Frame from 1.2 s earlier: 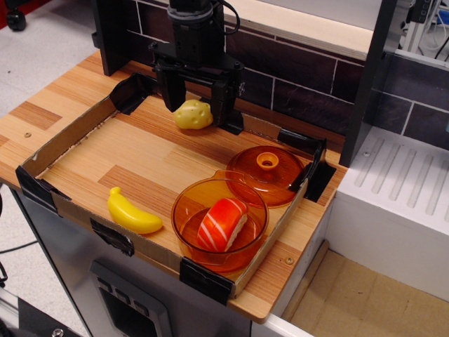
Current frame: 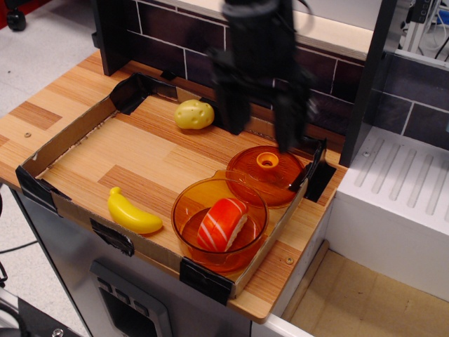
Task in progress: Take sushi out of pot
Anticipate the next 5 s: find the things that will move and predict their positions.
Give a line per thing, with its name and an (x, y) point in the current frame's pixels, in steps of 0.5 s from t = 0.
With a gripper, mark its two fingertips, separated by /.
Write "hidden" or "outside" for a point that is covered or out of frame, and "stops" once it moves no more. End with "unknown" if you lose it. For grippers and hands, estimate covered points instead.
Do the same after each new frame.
salmon sushi toy: (222, 225) (222, 225) (222, 225) (222, 225) (222, 225) (217, 224) (212, 209) (199, 159) (168, 128) (153, 140) (156, 150)
black robot gripper: (235, 133)/(284, 151) (233, 188)/(285, 216) (198, 201)/(254, 227) (183, 210)/(238, 230) (188, 218)/(242, 238) (192, 223)/(238, 241) (192, 209)/(232, 224) (177, 165)/(221, 171) (147, 142)/(191, 134) (135, 154)/(174, 141) (139, 164)/(176, 151)

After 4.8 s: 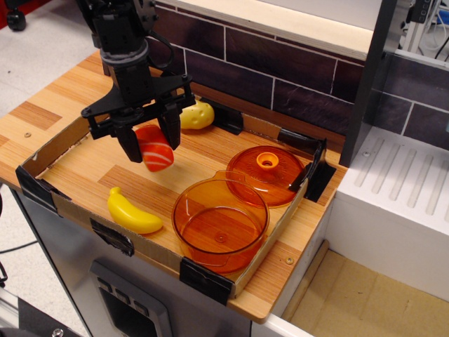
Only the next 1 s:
salmon sushi toy: (154, 147) (160, 156) (165, 168)
black robot gripper: (138, 161)/(175, 149) (139, 167)/(180, 154) (132, 161)/(186, 146)

